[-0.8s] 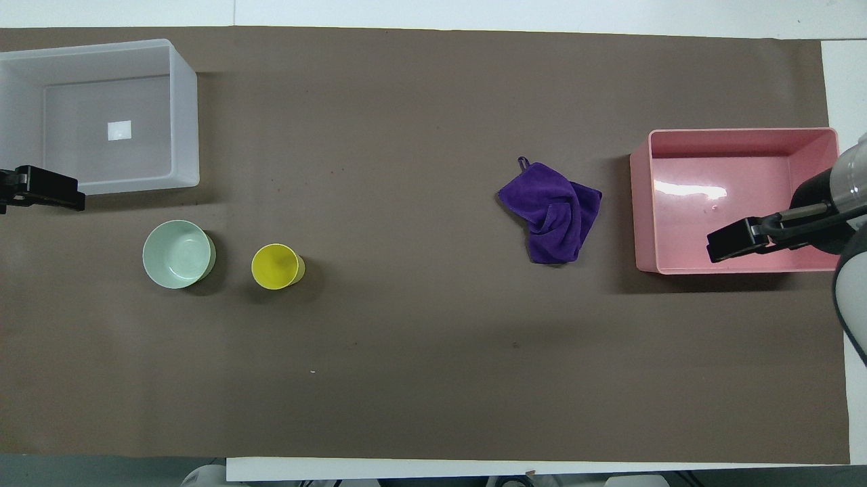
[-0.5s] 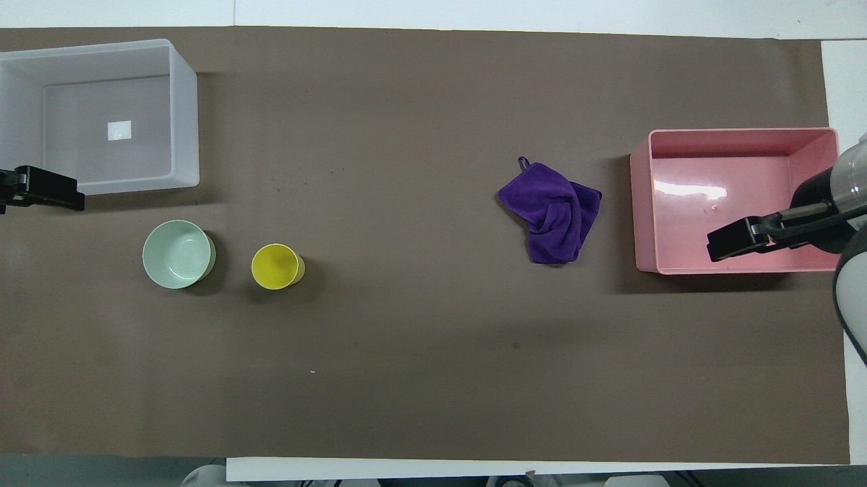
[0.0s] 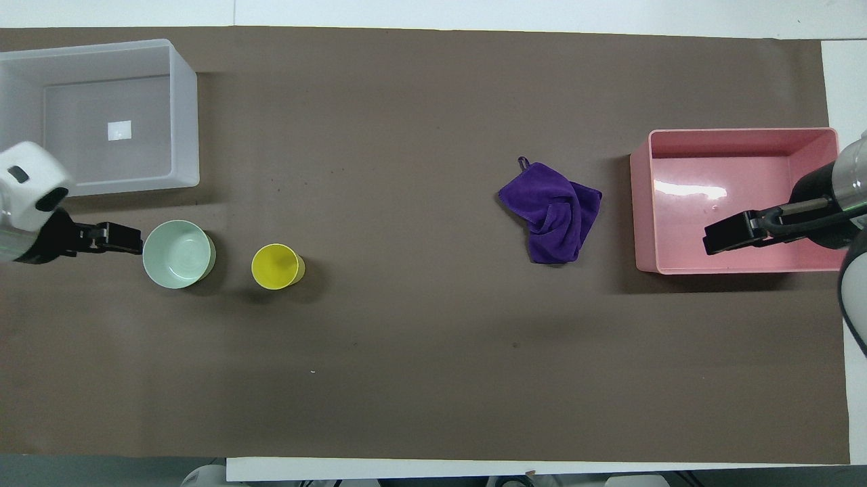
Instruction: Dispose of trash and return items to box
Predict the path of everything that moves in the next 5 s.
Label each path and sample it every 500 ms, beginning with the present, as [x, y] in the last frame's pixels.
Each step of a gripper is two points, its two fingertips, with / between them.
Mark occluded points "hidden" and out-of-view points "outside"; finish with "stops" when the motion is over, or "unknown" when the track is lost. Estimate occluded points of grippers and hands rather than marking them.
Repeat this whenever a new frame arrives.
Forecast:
mint green bowl: [179, 254] [179, 255] [189, 261] [160, 229] [100, 136] [124, 121] [133, 126] stops
yellow cup: [278, 266] [278, 266] [278, 266] [278, 266] [278, 266] [278, 266] [278, 266] [278, 266] [278, 266] [272, 257] [171, 153]
purple cloth: [551, 211] [551, 211] [551, 211] [552, 211] [559, 206] [608, 193] [688, 192] [701, 210] [695, 222] stops
robot's left gripper: [129, 241]/[65, 244] [186, 273]/[140, 276] [171, 274]/[167, 275] [138, 252]/[136, 252] [49, 136]/[47, 137] [104, 134]/[99, 135] [100, 119]/[59, 128] [239, 246]/[185, 253] [272, 268]/[229, 274] [255, 266]/[253, 266] [151, 160]/[148, 161]
robot's right gripper: [783, 249]/[712, 258] [672, 211]/[615, 224] [583, 192]/[538, 204] [559, 205]/[541, 210] [564, 200]/[560, 201] [622, 183]/[617, 184] [712, 181]/[707, 182] [726, 209]/[721, 210] [719, 220]/[700, 223] [744, 212]/[692, 219] [757, 220]/[695, 225]

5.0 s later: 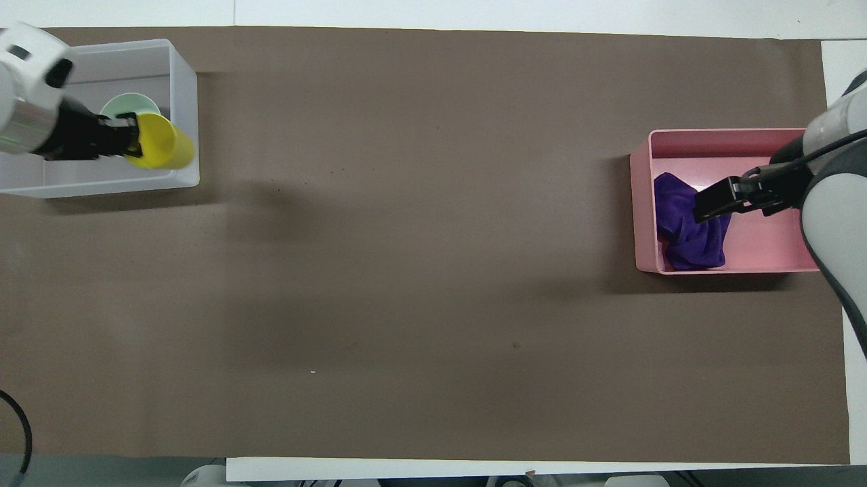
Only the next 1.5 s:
yellow cup: [160, 142] [131, 124] stops
robot's left gripper: [135, 150]/[133, 151] [90, 123]/[88, 123] [119, 125]/[97, 132] [63, 136]/outside
robot's right gripper: [761, 222]/[698, 227] [804, 242]/[733, 248] stops

